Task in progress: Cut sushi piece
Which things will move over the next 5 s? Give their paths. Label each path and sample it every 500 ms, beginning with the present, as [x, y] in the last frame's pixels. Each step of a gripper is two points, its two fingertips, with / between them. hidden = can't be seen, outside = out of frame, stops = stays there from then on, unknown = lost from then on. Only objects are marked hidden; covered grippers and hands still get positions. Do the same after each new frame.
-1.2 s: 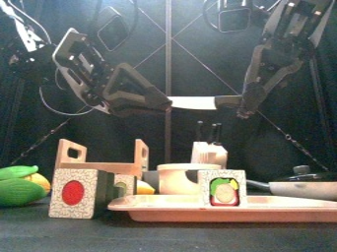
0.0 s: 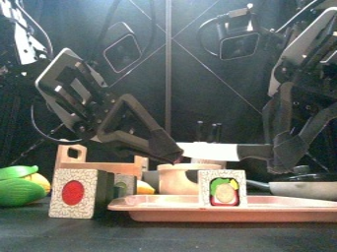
toy knife with white blade and black handle: [224, 152] [228, 159] [229, 154] [229, 152] [229, 158] [229, 160] [229, 166] [229, 173] [229, 180] [229, 188] [229, 193]
left gripper: [182, 153]/[178, 160] [187, 164]/[183, 171] [188, 156]/[183, 164] [187, 153]/[182, 161] [187, 162]/[183, 169] [187, 166]/[183, 173] [188, 173]/[183, 180] [188, 182]/[183, 188] [188, 190]/[183, 197] [188, 197]/[184, 202] [189, 200]/[184, 204]
right gripper: [278, 170]/[271, 168] [284, 177]/[276, 174] [284, 175]/[277, 172] [283, 173]/[276, 170] [284, 176]/[277, 173] [284, 178]/[277, 175] [285, 184]/[278, 180] [286, 191]/[279, 187] [288, 197]/[279, 194] [288, 203]/[279, 200] [287, 207]/[279, 203]

